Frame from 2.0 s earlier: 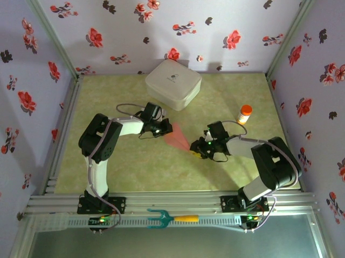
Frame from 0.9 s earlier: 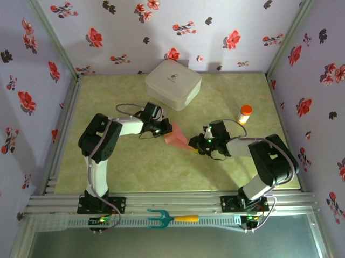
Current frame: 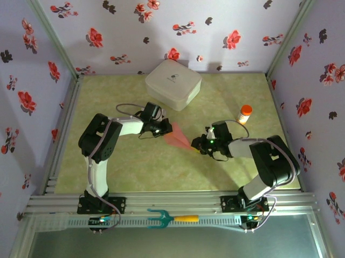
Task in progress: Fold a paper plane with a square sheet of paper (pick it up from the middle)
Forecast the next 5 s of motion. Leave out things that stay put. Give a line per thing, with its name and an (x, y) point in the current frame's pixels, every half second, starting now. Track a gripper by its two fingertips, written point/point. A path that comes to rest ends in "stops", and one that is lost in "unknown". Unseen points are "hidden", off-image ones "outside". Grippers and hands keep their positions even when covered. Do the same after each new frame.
pink folded paper: (176, 137) (177, 137) (186, 131) (194, 124) (196, 127) (187, 138) (187, 141) stops
robot's left gripper: (172, 131)/(172, 131) (171, 131)/(173, 130) (161, 117)/(168, 114) (147, 118)/(155, 115) (132, 118)/(141, 114) (132, 120)/(140, 116) (144, 122)/(147, 121) (151, 122)/(153, 121) (153, 123)/(155, 122) (159, 122)/(161, 121) (180, 125)/(181, 124)
robot's right gripper: (191, 146)/(192, 147) (192, 146)/(192, 146) (198, 137)/(198, 137) (203, 134)/(204, 134) (197, 142)/(197, 142) (180, 155)/(186, 150) (190, 139)/(195, 140) (186, 142)/(188, 143) (185, 145)/(187, 146) stops

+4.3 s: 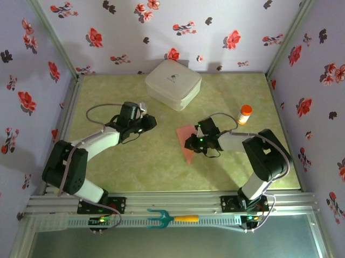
robot's left gripper: (154, 123)/(156, 122) (173, 122)/(174, 122) (183, 131)/(184, 131) (183, 134)/(183, 134) stops
robot's right gripper: (186, 147)/(188, 148) (186, 146)/(188, 147) (185, 146)/(187, 147) (191, 135)/(195, 139) (195, 137)/(199, 141) (196, 138)/(201, 142) (193, 135)/(196, 139) stops

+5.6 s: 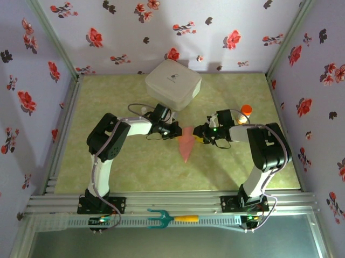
pink folded paper: (186, 142) (186, 142) (187, 143) (188, 140) (188, 138) (188, 138) stops
robot's left gripper: (182, 136)/(183, 135) (182, 136)/(182, 135) (181, 135)/(182, 134) (183, 129)/(185, 128) (183, 139)/(184, 139) (183, 139)/(183, 139) (182, 139)/(184, 138) (180, 132)/(186, 133) (182, 143)/(189, 148) stops

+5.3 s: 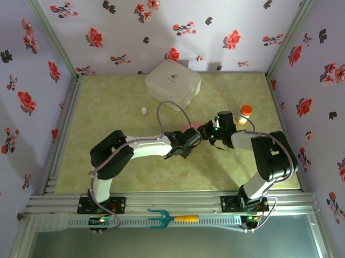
robot's right gripper: (196, 132)/(196, 132) (196, 130)/(198, 134) (204, 131)/(207, 136) (204, 132)/(208, 137) (204, 132)/(207, 137) (200, 128)/(203, 133) (196, 127)/(199, 132) (196, 130)/(197, 130) stops

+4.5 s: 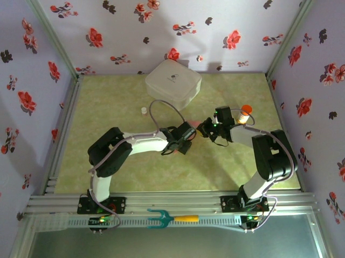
pink folded paper: (188, 134) (188, 134) (189, 133) (189, 133) (192, 131) (193, 132) stops
robot's left gripper: (182, 142)/(187, 145) (181, 143)/(186, 146) (183, 144)/(185, 145) (183, 144)/(183, 144) (185, 140)/(185, 140) (188, 146)/(188, 146) (190, 146)/(190, 146) (191, 144)/(191, 144) stops
robot's right gripper: (197, 130)/(197, 130) (197, 128)/(197, 129) (197, 129)/(197, 129) (197, 128)/(198, 130) (204, 124)/(208, 129) (204, 129)/(208, 134) (200, 133)/(201, 134) (196, 133)/(197, 133) (196, 133)/(196, 133) (195, 131)/(195, 132) (194, 130)/(194, 130)

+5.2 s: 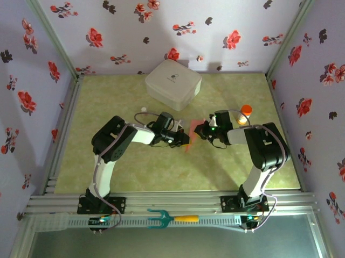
robot's left gripper: (191, 143)/(191, 143) (191, 143)/(191, 143) (191, 143)/(191, 143) (191, 143)/(192, 142) (189, 144)/(191, 144) (188, 145)/(189, 145) (187, 146)/(188, 146) (187, 148)/(187, 148) (187, 149)/(187, 149) (186, 150)/(188, 150) (189, 141)/(190, 140)

